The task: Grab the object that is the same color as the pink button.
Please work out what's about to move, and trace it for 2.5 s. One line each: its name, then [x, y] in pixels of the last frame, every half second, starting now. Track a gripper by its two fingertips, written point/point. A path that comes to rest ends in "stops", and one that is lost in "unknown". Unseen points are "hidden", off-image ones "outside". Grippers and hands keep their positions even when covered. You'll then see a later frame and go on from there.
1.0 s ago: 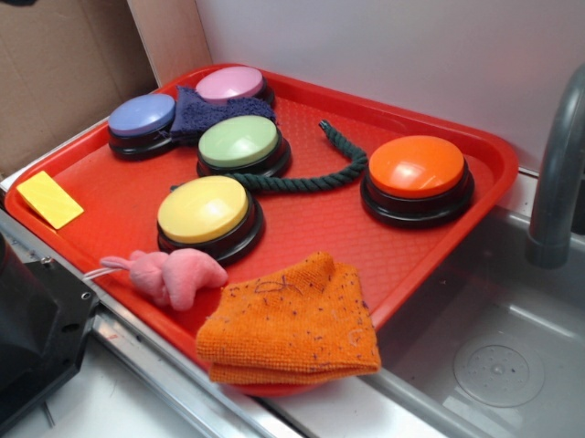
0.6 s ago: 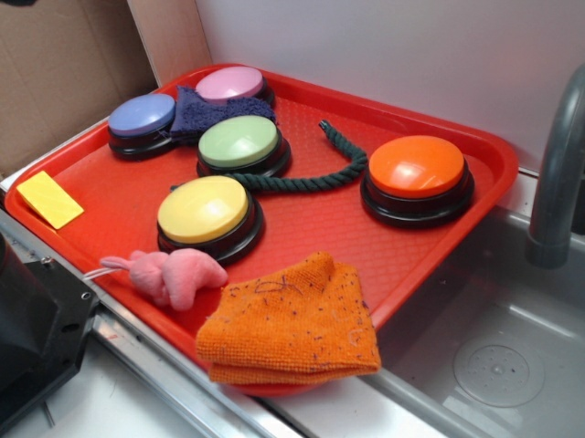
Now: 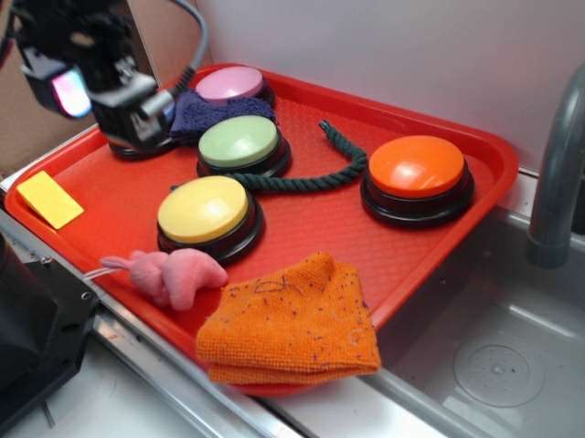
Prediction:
pink plush bunny: [172, 276] [171, 276] [167, 274] [164, 266] [162, 232] [143, 89]
robot's right gripper: [89, 119]/[144, 139] [144, 223]/[213, 243] [145, 275]/[215, 294] [153, 284]/[210, 301] [160, 236]/[201, 253] [150, 98]/[181, 109]

